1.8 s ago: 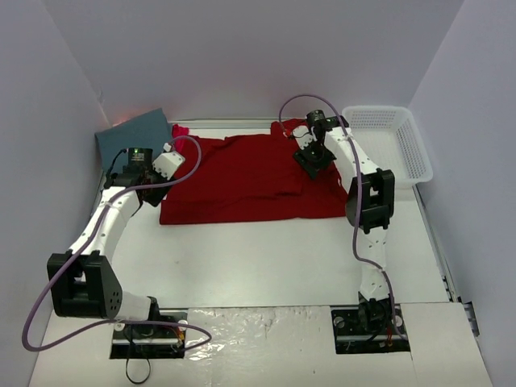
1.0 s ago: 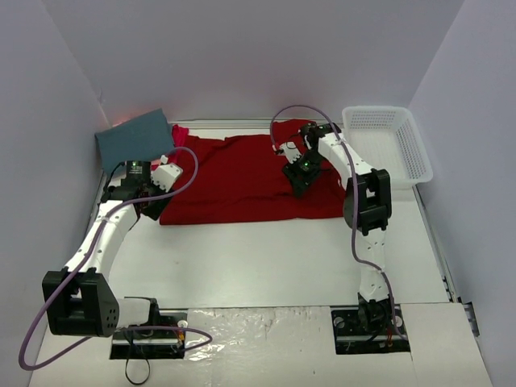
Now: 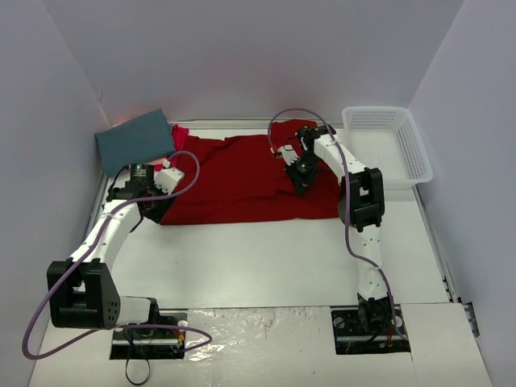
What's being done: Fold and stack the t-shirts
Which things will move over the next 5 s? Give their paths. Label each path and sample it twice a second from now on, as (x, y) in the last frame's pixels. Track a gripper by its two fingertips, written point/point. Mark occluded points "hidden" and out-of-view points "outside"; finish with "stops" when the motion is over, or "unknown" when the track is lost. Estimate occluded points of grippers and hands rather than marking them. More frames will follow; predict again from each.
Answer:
left gripper: (172, 205)/(158, 223) (174, 207)/(159, 226) (175, 208)/(160, 228) (174, 209)/(159, 229) (175, 217)/(161, 235) (177, 219)/(163, 236) (177, 219)/(164, 235) (169, 222)/(164, 227) stops
right gripper: (292, 184)/(300, 196) (287, 180)/(294, 188) (276, 165)/(285, 179) (277, 155)/(292, 179) (294, 184)/(312, 211) (306, 196)/(323, 223) (314, 194)/(326, 223) (317, 194)/(329, 224) (323, 194)/(335, 222) (325, 198)/(336, 225) (334, 203)/(342, 222)

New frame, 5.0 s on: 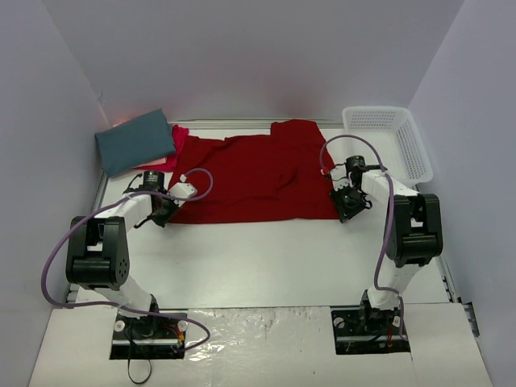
dark red t-shirt: (257, 178) (257, 178) (256, 179) (254, 180) (254, 181) (255, 184) (256, 191) (257, 202) (259, 210) stops
left gripper: (168, 223)/(164, 227) (164, 223)/(161, 227) (160, 223)/(156, 227) (159, 224)/(155, 229) (159, 225)/(155, 230) (155, 224)/(151, 229) (151, 226)/(146, 232) (150, 236)/(143, 243) (156, 243)/(142, 255) (162, 213)/(146, 230) (170, 173)/(158, 191)
right gripper: (333, 202)/(342, 222) (343, 216)/(347, 221) (341, 216)/(345, 221) (338, 217)/(341, 223) (338, 218)/(342, 223) (343, 216)/(347, 221) (349, 219)/(353, 223) (352, 227)/(358, 236) (345, 224)/(359, 247) (339, 186)/(351, 216) (327, 156)/(336, 188)

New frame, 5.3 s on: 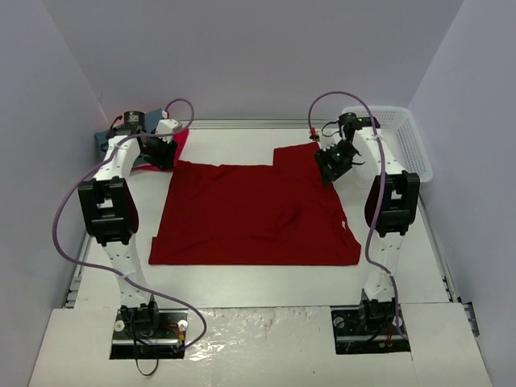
left gripper: (175, 156)/(168, 171) (182, 160)/(178, 172) (184, 161)/(180, 170) (184, 161)/(179, 168) (183, 161)/(178, 167) (179, 161)/(176, 164) (177, 155)/(174, 157) stops
right gripper: (316, 155)/(325, 186) (312, 158)/(322, 188) (311, 162)/(322, 191) (311, 164)/(322, 193) (310, 166)/(322, 194) (310, 161)/(322, 189) (310, 140)/(318, 168) (309, 132)/(314, 157) (310, 127)/(313, 149) (312, 127)/(314, 148) (317, 127)/(317, 147)

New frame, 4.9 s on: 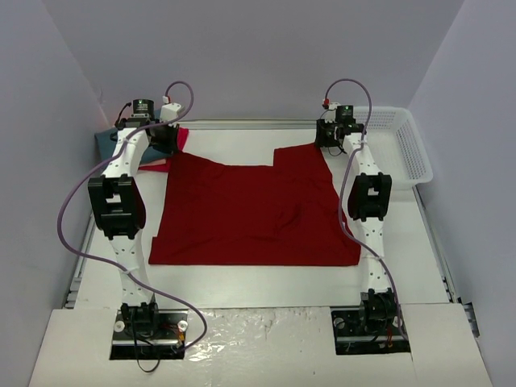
dark red t-shirt: (257, 212) (257, 212) (257, 212) (257, 212) (257, 212) (257, 210) (256, 211) (256, 213) (256, 217) (255, 222) (255, 227)
left gripper: (177, 151)/(174, 153) (177, 152)/(174, 154) (177, 152)/(174, 154) (178, 153)/(175, 156) (179, 156)/(176, 159) (177, 154)/(173, 156) (171, 157)/(167, 160) (165, 163)/(162, 166) (162, 173)/(159, 176) (161, 184)/(158, 187) (160, 195)/(157, 198)
right gripper: (317, 127)/(317, 147) (318, 130)/(317, 147) (315, 140)/(317, 148) (315, 143)/(318, 147) (323, 139)/(325, 143) (328, 135)/(330, 140) (335, 141)/(337, 146) (340, 147)/(343, 152) (343, 157)/(346, 162) (342, 177)/(344, 181) (341, 196)/(343, 201)

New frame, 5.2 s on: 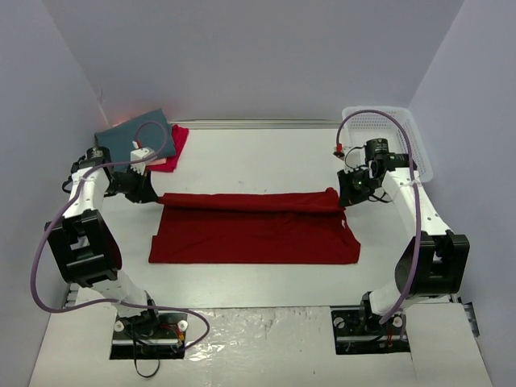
left gripper: (160, 198)/(157, 202) (161, 207)/(159, 211) (160, 211)/(158, 216) (159, 209)/(159, 218) (157, 199)/(160, 215) (155, 189)/(161, 212) (155, 187)/(162, 214) (156, 189)/(164, 218) stops
right gripper: (340, 202)/(343, 207) (337, 211)/(340, 216) (332, 220)/(335, 224) (325, 217)/(330, 225) (315, 199)/(323, 216) (305, 181)/(316, 207) (298, 179)/(307, 206) (293, 189)/(299, 210) (298, 206)/(301, 211) (293, 216)/(296, 221) (289, 231)/(293, 236)

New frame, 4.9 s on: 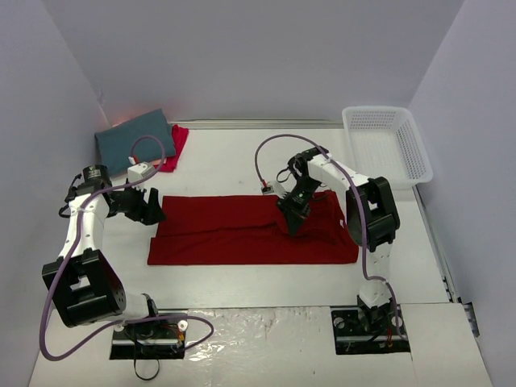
left gripper: (156, 190)/(164, 219) (156, 190)/(164, 219) (156, 189)/(163, 217) (154, 185)/(161, 211) (149, 177)/(156, 200) (148, 175)/(155, 198) (150, 177)/(158, 202) (152, 179)/(160, 205) (154, 181)/(161, 208) stops
right gripper: (290, 231)/(293, 235) (284, 235)/(287, 240) (274, 217)/(288, 234) (280, 190)/(302, 215) (321, 158)/(334, 188) (345, 161)/(348, 195) (347, 173)/(349, 207) (349, 174)/(351, 208) (349, 175)/(352, 208) (340, 180)/(346, 211) (332, 184)/(340, 215)

